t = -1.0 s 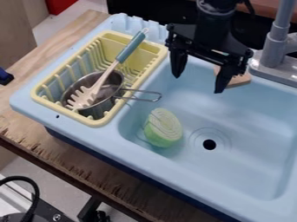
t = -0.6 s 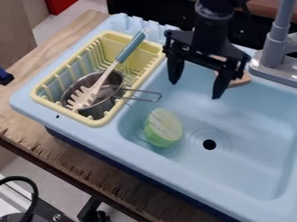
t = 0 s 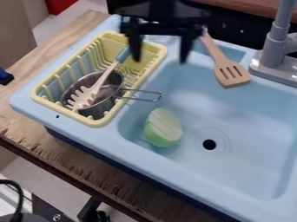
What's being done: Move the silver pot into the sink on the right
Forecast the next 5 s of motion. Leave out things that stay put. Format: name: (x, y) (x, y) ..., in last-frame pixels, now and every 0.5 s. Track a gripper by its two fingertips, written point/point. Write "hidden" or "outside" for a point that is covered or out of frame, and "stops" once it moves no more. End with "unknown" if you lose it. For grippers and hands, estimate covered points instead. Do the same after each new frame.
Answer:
silver pot: (96, 95) (96, 95) (96, 95) (96, 95) (95, 96) (96, 95) (98, 89) (102, 83) (118, 81) (148, 88) (175, 99)
pasta spoon with teal handle: (104, 75) (104, 75) (104, 75) (104, 75) (106, 74) (106, 74) (90, 75) (77, 76) (95, 69) (126, 73) (153, 85)
black robot gripper: (137, 62)/(182, 63) (100, 67)/(139, 54) (101, 81)/(134, 64) (105, 95)/(134, 76) (112, 94)/(131, 84) (117, 88)/(129, 84) (120, 79)/(129, 76) (125, 72)/(132, 69) (145, 76)/(152, 75) (177, 87)/(183, 89) (204, 96)/(210, 98)

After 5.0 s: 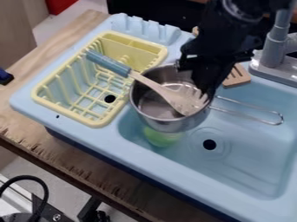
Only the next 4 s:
silver pot: (175, 99) (187, 111) (202, 127) (215, 134) (222, 138) (223, 143) (222, 146) (221, 148) (220, 149)
pasta spoon with teal handle: (153, 85) (165, 100) (180, 114) (195, 121) (204, 125) (206, 127) (203, 127) (200, 128) (199, 128)
black robot gripper: (204, 96)/(210, 98) (215, 108)/(221, 110) (231, 126)/(236, 128) (244, 134)/(250, 136) (251, 141)/(256, 143) (252, 144)/(258, 145) (246, 145)/(261, 145) (237, 145)/(272, 144) (234, 142)/(281, 142)

